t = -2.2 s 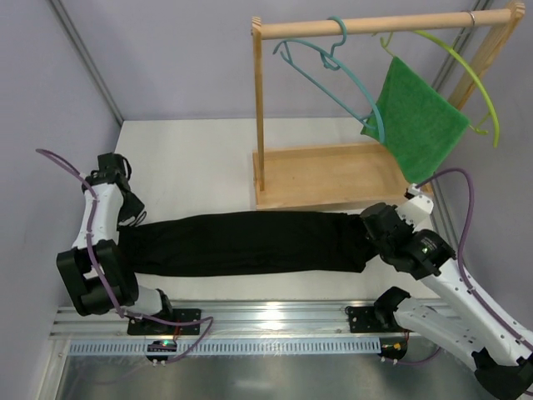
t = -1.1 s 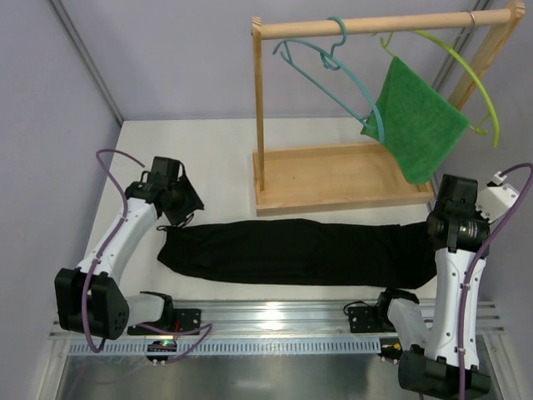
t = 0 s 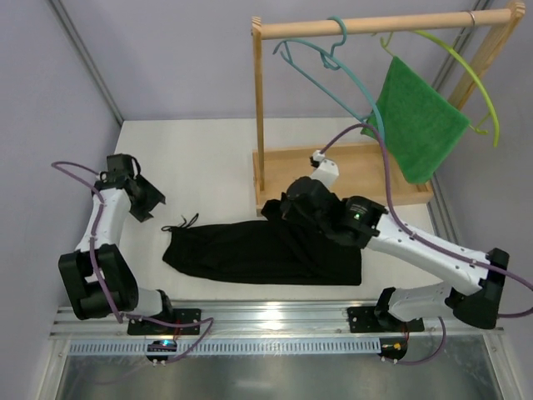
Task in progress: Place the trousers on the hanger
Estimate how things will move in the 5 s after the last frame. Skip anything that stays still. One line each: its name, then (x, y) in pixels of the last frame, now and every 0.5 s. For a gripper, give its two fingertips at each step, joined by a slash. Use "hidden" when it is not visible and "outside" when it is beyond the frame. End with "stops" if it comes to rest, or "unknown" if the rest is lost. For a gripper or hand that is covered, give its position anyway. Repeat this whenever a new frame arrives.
black trousers: (272, 251) (246, 249) (246, 251) (246, 250) (246, 249) (246, 249) (242, 251) (242, 251) (250, 249) (259, 247) (268, 245)
robot's left gripper: (153, 215)/(163, 204) (150, 234)/(158, 221) (151, 221)/(160, 207) (182, 234)/(196, 223) (186, 235)/(195, 228) (190, 235)/(190, 235) (174, 241)/(174, 241) (171, 246)/(176, 244) (169, 246)/(188, 236) (183, 243)/(183, 243) (216, 238)/(216, 238)
robot's right gripper: (284, 205)/(284, 205) (192, 219)/(192, 219) (199, 216)/(217, 215) (265, 239)/(279, 236) (269, 241)/(282, 238) (275, 246)/(289, 243) (296, 246)/(309, 245) (307, 237)/(320, 238) (295, 238)/(311, 238) (303, 243)/(320, 247) (345, 238)/(345, 238)

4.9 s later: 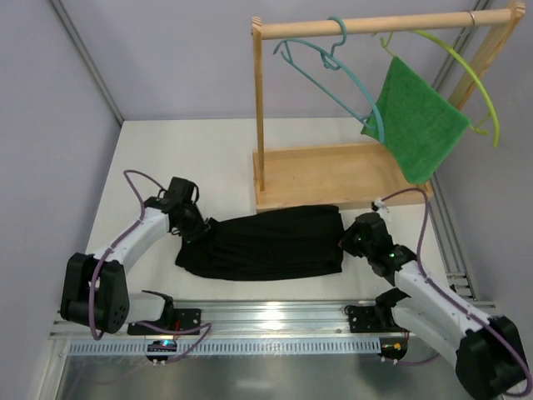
black trousers: (266, 245) (278, 247) (272, 248) (266, 252) (266, 252) (258, 252) (255, 252) (254, 252) (257, 251) (263, 249) (270, 247)
robot's left gripper: (209, 239)/(209, 238) (222, 230)/(222, 230) (198, 247)/(198, 247) (181, 265)/(192, 260) (203, 222)/(211, 217) (198, 258)/(204, 254) (198, 248)/(209, 239) (174, 241)/(184, 234) (178, 255)/(178, 255) (188, 245)/(189, 245) (188, 224)/(198, 218)
robot's right gripper: (337, 239)/(337, 239) (347, 237)/(363, 249) (333, 231)/(356, 243) (321, 228)/(337, 235) (328, 230)/(342, 236) (312, 227)/(320, 232) (317, 228)/(327, 233) (316, 230)/(332, 238) (317, 236)/(324, 239) (332, 240)/(332, 240) (346, 231)/(352, 234)

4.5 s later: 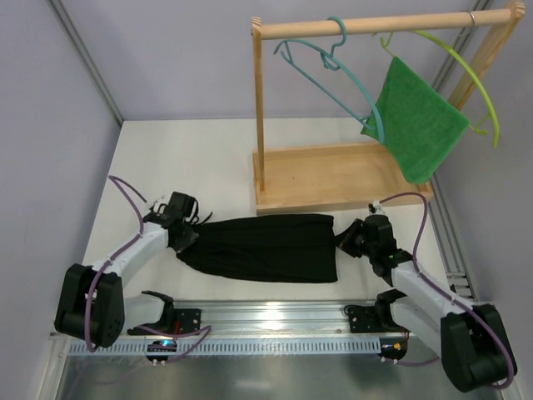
robot's left gripper: (188, 245)/(189, 245) (188, 224)/(198, 218) (250, 246)/(260, 243) (299, 257)/(312, 259) (325, 264)/(342, 271) (316, 271)/(335, 280) (327, 276)/(333, 280) (319, 281)/(319, 282) (317, 285)/(317, 285) stops
robot's right gripper: (332, 240)/(332, 240) (346, 231)/(352, 234) (340, 226)/(346, 229) (336, 245)/(341, 248) (339, 235)/(348, 242) (336, 230)/(344, 236) (335, 229)/(342, 234) (336, 233)/(338, 234) (338, 232)/(338, 232) (335, 230)/(343, 235) (333, 243)/(339, 247)

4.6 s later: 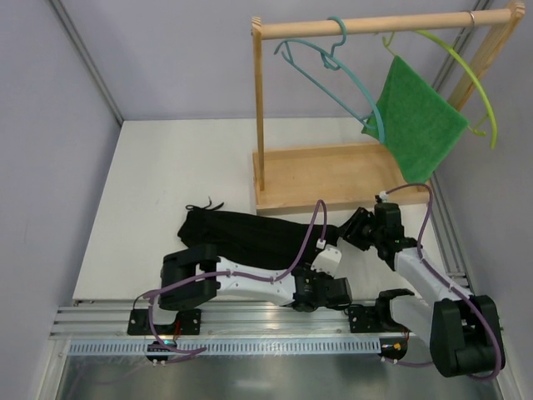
robot's left gripper: (315, 288)/(315, 288) (315, 289)/(315, 289) (316, 288)/(316, 288) (317, 287)/(317, 287) (315, 292)/(315, 292) (315, 265)/(326, 269) (213, 212)/(217, 210) (195, 235)/(197, 233) (180, 205)/(203, 186) (204, 197)/(227, 183) (201, 197)/(225, 186)
robot's right gripper: (335, 231)/(343, 237) (332, 245)/(336, 248) (336, 245)/(336, 245) (338, 242)/(338, 242) (343, 224)/(345, 225) (341, 226)/(344, 227) (315, 253)/(318, 255) (328, 238)/(335, 241) (329, 189)/(352, 188) (360, 98)/(392, 90) (338, 96)/(368, 88)

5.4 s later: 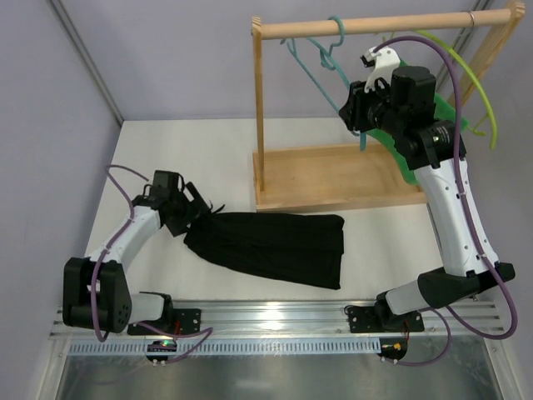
teal plastic hanger: (330, 76) (338, 72) (349, 87) (359, 140) (330, 187) (292, 214) (274, 228) (268, 232) (272, 237) (276, 246) (277, 247)
robot's left gripper: (190, 228)/(210, 212) (183, 242)/(202, 223) (182, 218)/(203, 199) (194, 187)/(212, 172) (229, 216)/(252, 213) (236, 228)/(256, 226) (251, 237)/(268, 237) (264, 240)/(279, 239) (267, 248)/(267, 248) (262, 248)/(262, 248) (257, 255)/(257, 255)
robot's right gripper: (341, 111)/(350, 109) (347, 102)/(349, 102) (357, 105)/(359, 104) (377, 173)/(378, 173) (322, 238)/(323, 238) (294, 248)/(296, 248) (274, 260)/(276, 260) (266, 263)/(267, 263) (258, 273)/(272, 271) (259, 273)/(273, 269) (310, 251)/(318, 253)

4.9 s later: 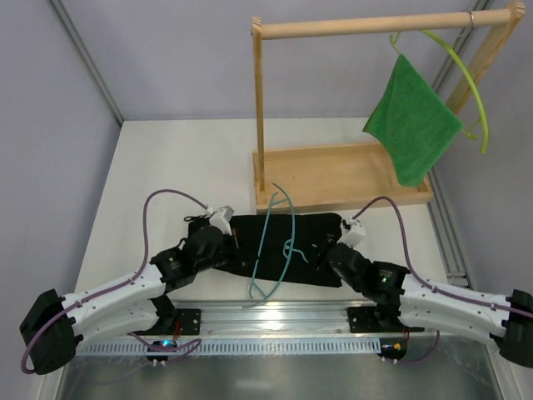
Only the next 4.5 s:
teal plastic hanger: (277, 247) (277, 247) (277, 247) (277, 248) (278, 248) (277, 248) (274, 248) (277, 248) (270, 251) (265, 254)
robot's left gripper: (257, 255)/(257, 255) (259, 255)/(259, 255) (262, 257)/(262, 257) (263, 253)/(271, 253) (276, 246)/(290, 250) (280, 254)/(295, 259) (279, 254)/(284, 255) (285, 255)/(285, 255) (278, 251)/(278, 251) (269, 254)/(270, 254)
robot's right gripper: (307, 254)/(316, 256) (322, 249)/(329, 252) (315, 254)/(322, 256) (316, 248)/(316, 248) (319, 234)/(319, 234) (306, 233)/(306, 233) (297, 230)/(297, 231) (289, 226)/(305, 231) (309, 227)/(326, 231) (325, 242)/(343, 250)

